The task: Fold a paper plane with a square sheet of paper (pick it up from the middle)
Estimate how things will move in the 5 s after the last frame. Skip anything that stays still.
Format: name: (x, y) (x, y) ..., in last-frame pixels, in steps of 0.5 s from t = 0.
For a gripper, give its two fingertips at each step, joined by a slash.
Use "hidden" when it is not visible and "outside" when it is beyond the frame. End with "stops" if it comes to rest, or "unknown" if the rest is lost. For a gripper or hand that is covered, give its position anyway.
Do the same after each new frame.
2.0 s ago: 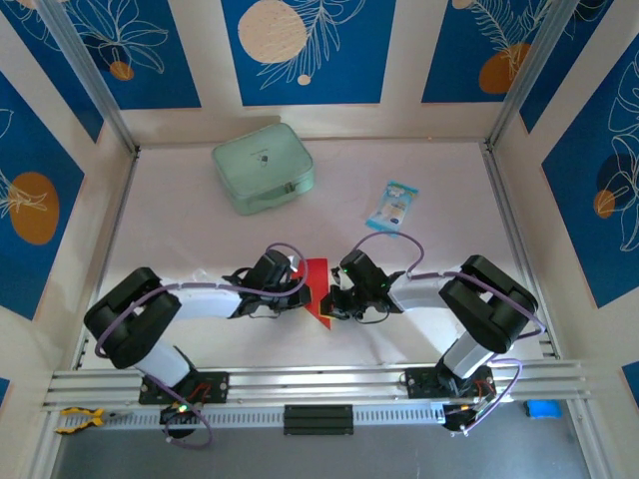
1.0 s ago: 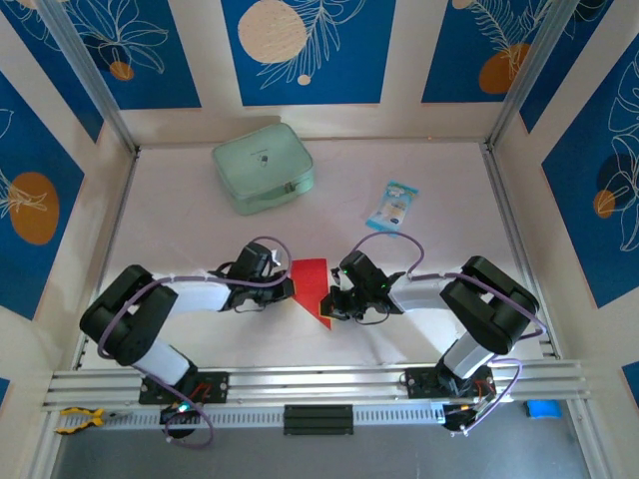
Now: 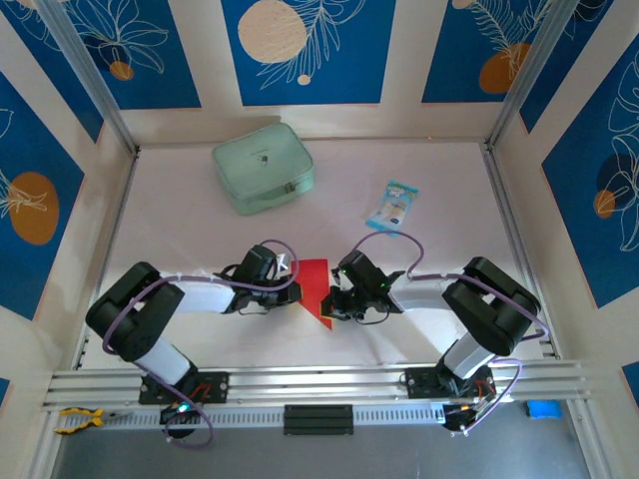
robot's left gripper: (301, 295)/(301, 295) (301, 295)/(301, 295) (301, 295)/(301, 295) (301, 295)/(301, 295) (301, 295)/(301, 295) (301, 295)/(301, 295) (298, 295)/(298, 295) (294, 294)/(298, 293) (285, 287)/(294, 283) (288, 291)/(296, 286) (281, 288)/(290, 283)
robot's right gripper: (323, 313)/(323, 313) (308, 302)/(308, 302) (320, 318)/(320, 318) (337, 331)/(338, 331) (314, 304)/(315, 304) (324, 320)/(326, 320) (327, 305)/(337, 307) (322, 296)/(337, 298) (322, 291)/(333, 292) (323, 292)/(329, 293) (322, 294)/(327, 295)

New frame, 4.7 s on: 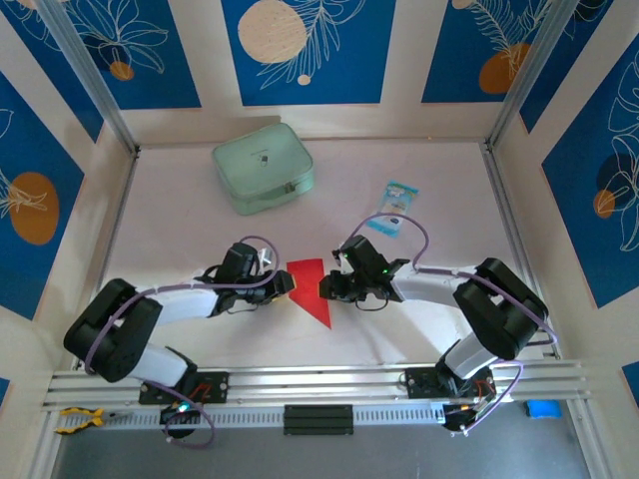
robot's left gripper: (286, 290)/(294, 285) (280, 289)/(290, 284) (287, 286)/(298, 279) (286, 286)/(297, 279) (282, 287)/(295, 279) (287, 280)/(299, 272) (296, 275)/(302, 270) (300, 268)/(300, 268) (296, 265)/(296, 265) (297, 271)/(301, 268) (301, 268)/(303, 266)
robot's right gripper: (322, 292)/(328, 293) (323, 293)/(326, 293) (326, 289)/(327, 290) (323, 291)/(328, 292) (325, 288)/(326, 289) (327, 286)/(328, 286) (329, 285)/(330, 285) (332, 290)/(335, 290) (326, 295)/(340, 290) (318, 308)/(328, 297) (316, 305)/(326, 294)

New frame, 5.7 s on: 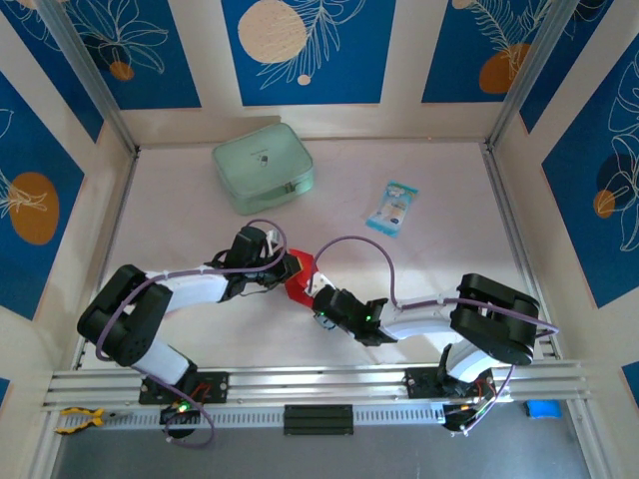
robot's left gripper: (302, 268)/(302, 268) (302, 268)/(302, 268) (302, 268)/(302, 268) (302, 268)/(302, 268) (302, 268)/(302, 268) (299, 271)/(304, 267) (291, 271)/(302, 264) (289, 272)/(299, 265) (290, 267)/(292, 266) (302, 278)/(302, 277) (300, 279)/(300, 279)
robot's right gripper: (320, 301)/(327, 294) (321, 301)/(327, 295) (322, 300)/(327, 296) (324, 300)/(328, 296) (323, 300)/(326, 297) (324, 299)/(326, 298) (321, 303)/(323, 302) (319, 303)/(320, 302) (315, 303)/(315, 303) stops

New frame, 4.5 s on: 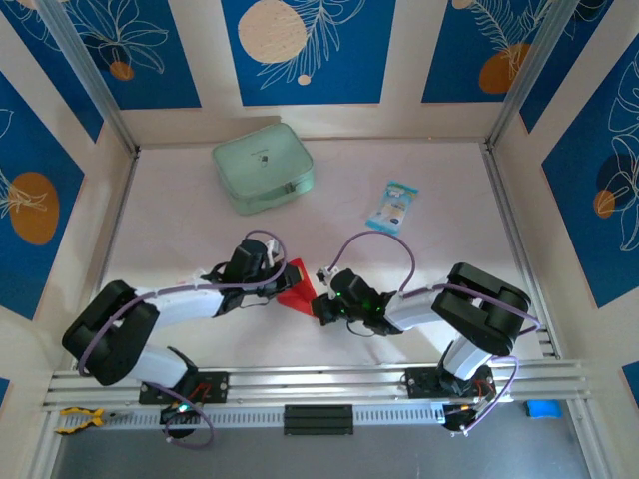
robot's right gripper: (314, 303)/(314, 303) (313, 303)/(314, 303) (313, 304)/(314, 303) (312, 304)/(314, 303) (312, 304)/(314, 303) (313, 304)/(314, 303) (313, 304)/(314, 303) (313, 307)/(316, 306) (317, 314)/(318, 313) (316, 315)/(318, 314) (320, 319)/(321, 319)

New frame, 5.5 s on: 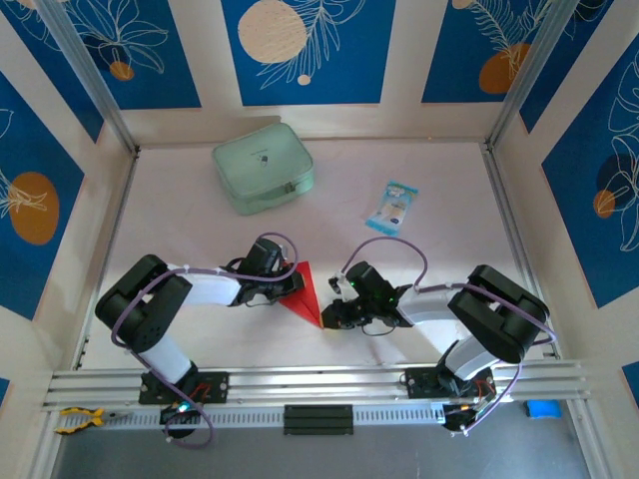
robot's right gripper: (322, 322)/(323, 322) (322, 327)/(324, 327) (318, 310)/(321, 310) (304, 303)/(305, 303) (306, 315)/(307, 315) (306, 316)/(308, 316) (306, 315)/(308, 315) (311, 320)/(313, 319) (317, 322)/(319, 322) (315, 323)/(316, 322) (324, 322)/(325, 322)

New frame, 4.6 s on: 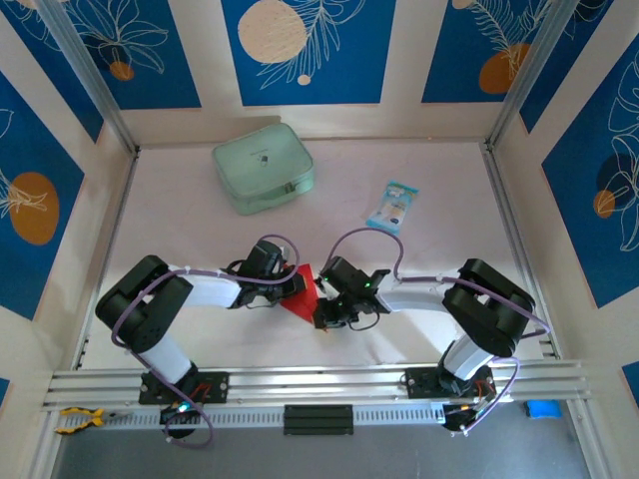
robot's left gripper: (304, 286)/(304, 286) (304, 286)/(304, 286) (304, 286)/(304, 286) (304, 286)/(304, 286) (304, 286)/(305, 286) (314, 287)/(315, 286) (309, 292)/(310, 292) (300, 280)/(301, 280) (288, 269)/(289, 269) (277, 263)/(279, 263) (300, 269)/(303, 268)
robot's right gripper: (318, 323)/(319, 323) (324, 322)/(325, 322) (330, 325)/(332, 325) (310, 304)/(311, 304) (317, 314)/(318, 315) stops

